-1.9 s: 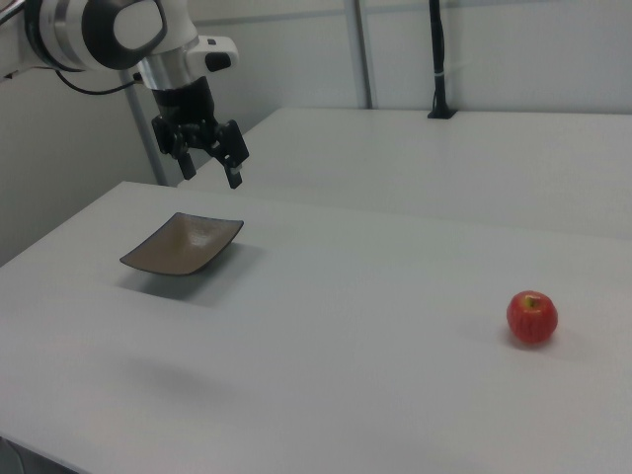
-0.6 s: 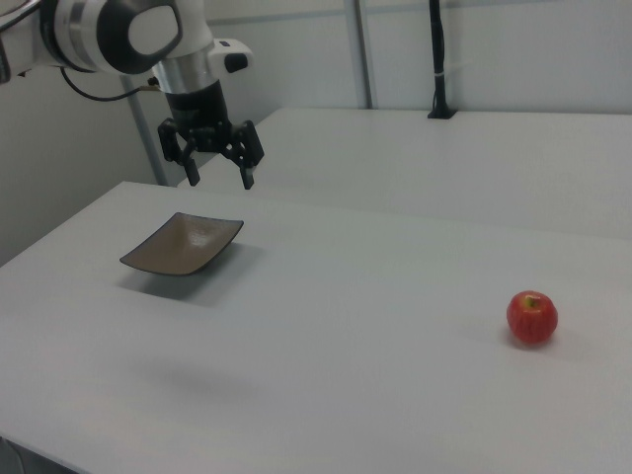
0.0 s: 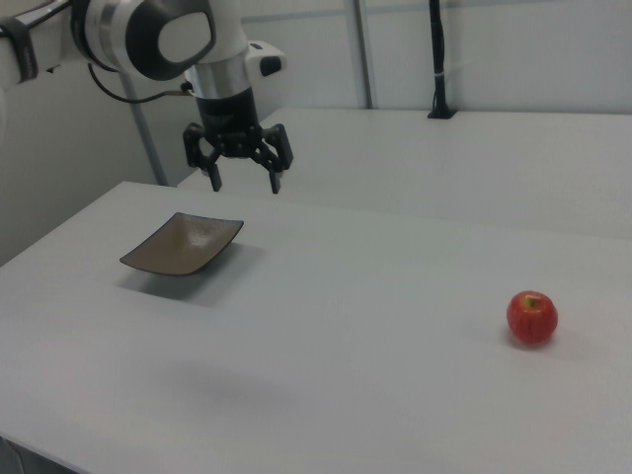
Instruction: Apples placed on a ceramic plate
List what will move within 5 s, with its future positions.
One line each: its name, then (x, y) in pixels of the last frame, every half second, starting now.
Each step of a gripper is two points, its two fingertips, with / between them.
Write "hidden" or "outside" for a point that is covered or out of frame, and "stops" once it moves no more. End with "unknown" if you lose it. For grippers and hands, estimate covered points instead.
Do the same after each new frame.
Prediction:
red apple: (532, 317) (532, 317) (532, 317) (532, 317) (532, 317) (532, 316) (530, 307) (528, 299) (450, 249) (368, 196) (295, 173)
gripper: (277, 191)/(223, 189) (394, 191)/(338, 193) (483, 240)/(429, 240) (530, 282)/(477, 280) (556, 307)/(505, 301) (557, 310)/(507, 303) (547, 317)/(509, 312) (550, 307)/(511, 303) (531, 238)/(491, 235) (414, 194)/(374, 185) (298, 178)/(260, 167)

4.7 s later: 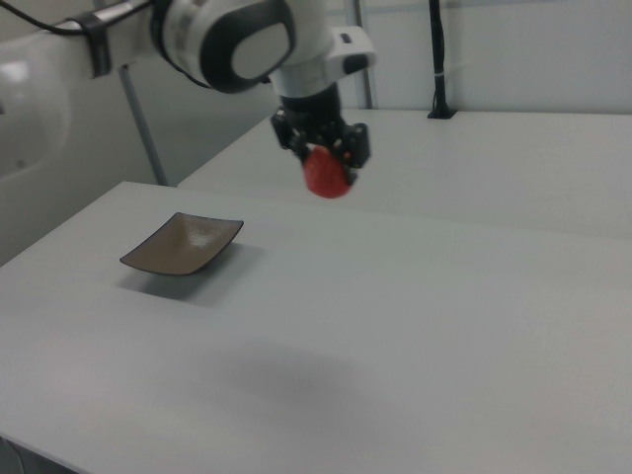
red apple: (329, 172) (264, 173) (199, 175) (183, 195) (182, 222) (182, 238) stops
gripper: (352, 181)/(313, 171) (256, 178)/(220, 168) (208, 176)/(175, 168) (199, 195)/(171, 190) (197, 225)/(173, 223) (197, 240)/(172, 238) (200, 242)/(176, 241) (202, 242)/(173, 240) (203, 235)/(174, 234) (202, 195)/(172, 191) (197, 164)/(170, 150)

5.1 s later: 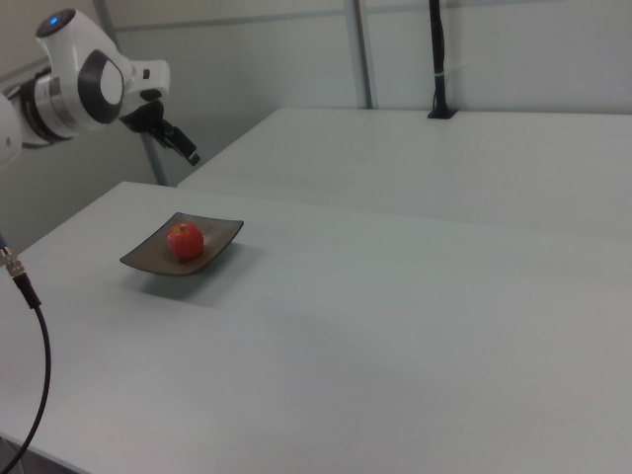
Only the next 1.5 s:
gripper: (196, 162)/(170, 146) (184, 190)/(167, 174) (197, 189)/(170, 177) (221, 183)/(177, 176)

